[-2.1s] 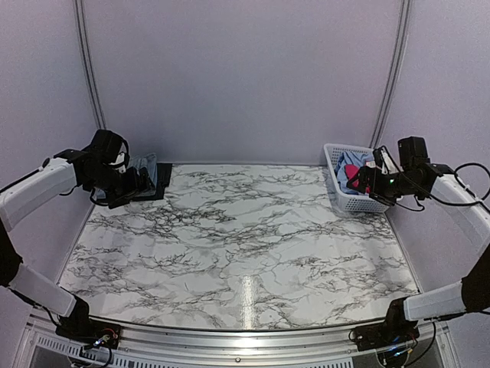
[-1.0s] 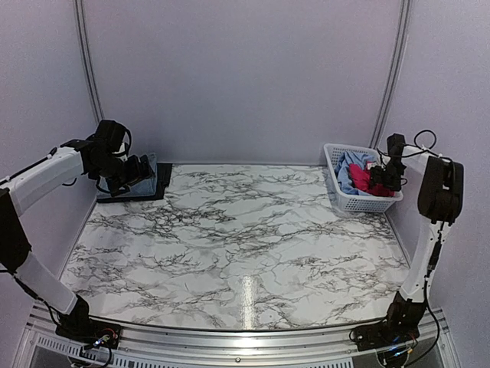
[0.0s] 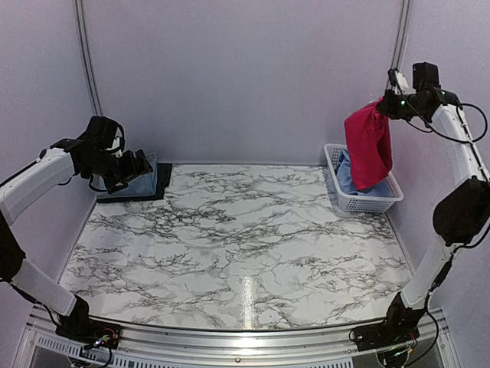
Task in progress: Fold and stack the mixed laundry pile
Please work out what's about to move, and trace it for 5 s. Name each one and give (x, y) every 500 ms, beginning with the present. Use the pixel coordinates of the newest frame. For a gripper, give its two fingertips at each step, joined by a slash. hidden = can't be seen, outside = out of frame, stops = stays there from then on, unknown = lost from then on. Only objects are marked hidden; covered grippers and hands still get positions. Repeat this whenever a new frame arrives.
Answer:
red T-shirt: (368, 146) (341, 127) (328, 109) (306, 111) (266, 158) (226, 206) (235, 226) (249, 244) stops
robot's left gripper: (128, 184)/(152, 170) (127, 184)/(151, 169) (124, 182)/(147, 167) (123, 176)/(146, 160) (121, 176)/(143, 159) (119, 176)/(142, 159) (134, 211)/(156, 196) (157, 246)/(178, 240) (162, 244)/(164, 244) (146, 247)/(148, 246) (161, 238)/(179, 231)
robot's right gripper: (375, 107)/(375, 107) (333, 75)/(333, 75) (333, 36)/(333, 36) outside (240, 32)/(240, 32) (258, 108)/(258, 109) (286, 207)/(299, 207) (308, 223)/(326, 221) (331, 207)/(354, 206) (283, 240)/(297, 236) (260, 287)/(277, 276)

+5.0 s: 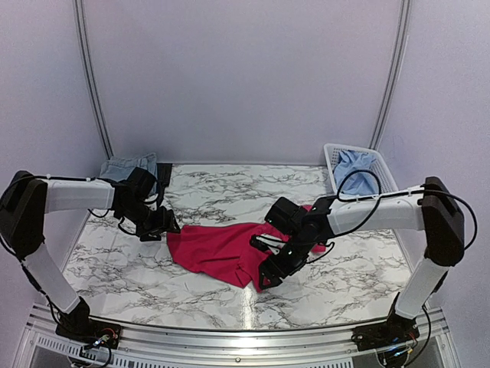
red T-shirt: (251, 246) (250, 246) (243, 247) (242, 247) (235, 244) (247, 229) (258, 213) (241, 232) (229, 245) (231, 245) (237, 238)
robot's left gripper: (161, 238)/(179, 231) (165, 241)/(176, 237) (159, 235)/(159, 235) (159, 236)/(159, 236) (154, 227)/(154, 227) (144, 155)/(144, 155) (146, 192)/(146, 192) (143, 216)/(155, 212) (143, 277)/(156, 273) (152, 282)/(167, 280) (173, 275)/(173, 275)
robot's right gripper: (260, 287)/(277, 276) (265, 282)/(265, 282) (265, 233)/(266, 232) (242, 285)/(257, 266) (257, 261)/(257, 261) (297, 99)/(297, 99) (306, 154)/(306, 154) (299, 167)/(299, 167) (291, 255)/(291, 255) (301, 248)/(301, 248) (308, 239)/(308, 239)

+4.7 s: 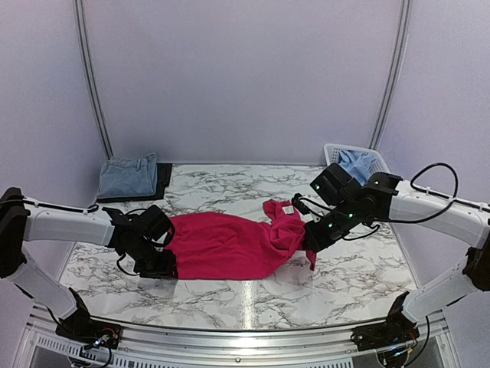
red T-shirt: (232, 245) (242, 232) (233, 146) (239, 141) (240, 141) (208, 176) (242, 185) (235, 163) (255, 121) (244, 158) (243, 210)
robot's left gripper: (162, 277)/(177, 277) (172, 232)/(172, 232) (131, 93)/(131, 93) (132, 83)/(132, 83) (132, 70)/(132, 70) (58, 51)/(58, 51) (109, 101)/(109, 101) (141, 109)/(141, 109) (128, 74)/(128, 74) (113, 61)/(113, 61) (149, 129)/(155, 127)
robot's right gripper: (304, 245)/(304, 245) (311, 199)/(311, 199) (337, 67)/(337, 67) (336, 58)/(336, 58) (333, 30)/(333, 30) (312, 23)/(312, 23) (404, 46)/(404, 46) (330, 99)/(330, 99) (367, 30)/(367, 30) (370, 41)/(370, 41) (307, 113)/(316, 110)

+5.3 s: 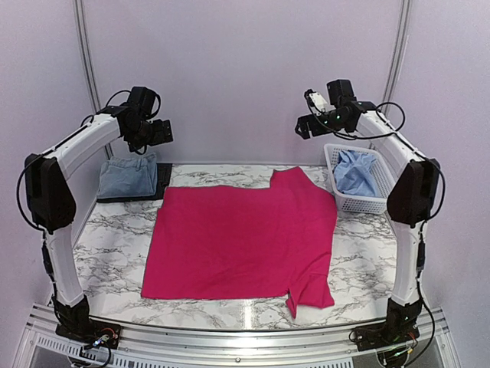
robot's left gripper: (144, 144)/(170, 137) (166, 199)/(189, 199) (176, 221)/(193, 223) (169, 218)/(184, 219) (151, 217)/(165, 218) (160, 213)/(174, 214) (162, 215)/(176, 216) (161, 217)/(172, 218) (154, 215)/(163, 216) (148, 213)/(164, 214) (151, 212)/(168, 211)
robot's right gripper: (296, 131)/(318, 126) (289, 173)/(309, 170) (313, 220)/(328, 222) (314, 235)/(327, 237) (326, 279)/(335, 279) (328, 286)/(332, 286) (321, 283)/(330, 283) (325, 284)/(325, 284) (341, 297)/(341, 297) (323, 269)/(342, 274) (316, 226)/(333, 228)

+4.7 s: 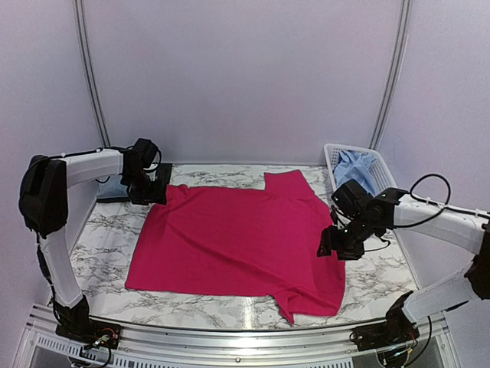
robot's left gripper: (149, 204)/(165, 204) (159, 206)/(175, 205) (171, 205)/(185, 203) (177, 195)/(193, 192) (148, 180)/(173, 174) (130, 246)/(156, 237) (129, 253)/(155, 242) (127, 252)/(153, 240) (125, 256)/(148, 245) (122, 272)/(137, 264) (129, 272)/(134, 270)
robot's right gripper: (319, 253)/(337, 256) (307, 209)/(322, 210) (308, 208)/(318, 208) (307, 188)/(316, 187) (293, 164)/(308, 164) (317, 256)/(335, 259) (325, 297)/(346, 303) (328, 303)/(342, 308) (331, 296)/(334, 297) (334, 297)/(334, 297) (335, 297)/(335, 297)

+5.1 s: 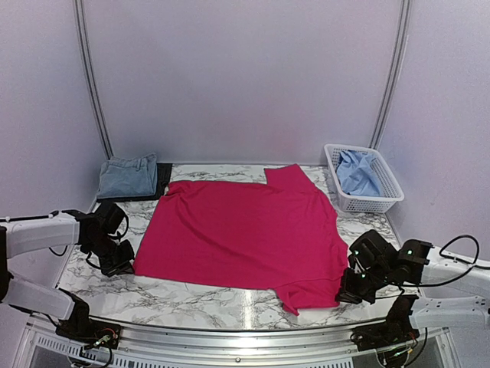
red T-shirt: (247, 235) (247, 239) (248, 231) (248, 227) (249, 225) (249, 223) (250, 223) (250, 223) (246, 228) (241, 236) (235, 243)
robot's left gripper: (133, 271)/(133, 271) (128, 275)/(128, 275) (133, 243)/(133, 243) (142, 226)/(142, 226) (148, 222)/(148, 222) (147, 224)/(147, 224) (140, 228)/(152, 222) (161, 221)/(174, 217) (162, 240)/(172, 238) (149, 261)/(158, 258) (145, 228)/(168, 223)
robot's right gripper: (336, 297)/(336, 297) (338, 294)/(338, 294) (345, 266)/(345, 266) (341, 244)/(341, 244) (336, 239)/(336, 239) (332, 234)/(332, 234) (329, 228)/(337, 231) (314, 225)/(323, 227) (318, 253)/(326, 255) (319, 274)/(327, 276) (319, 261)/(329, 263)

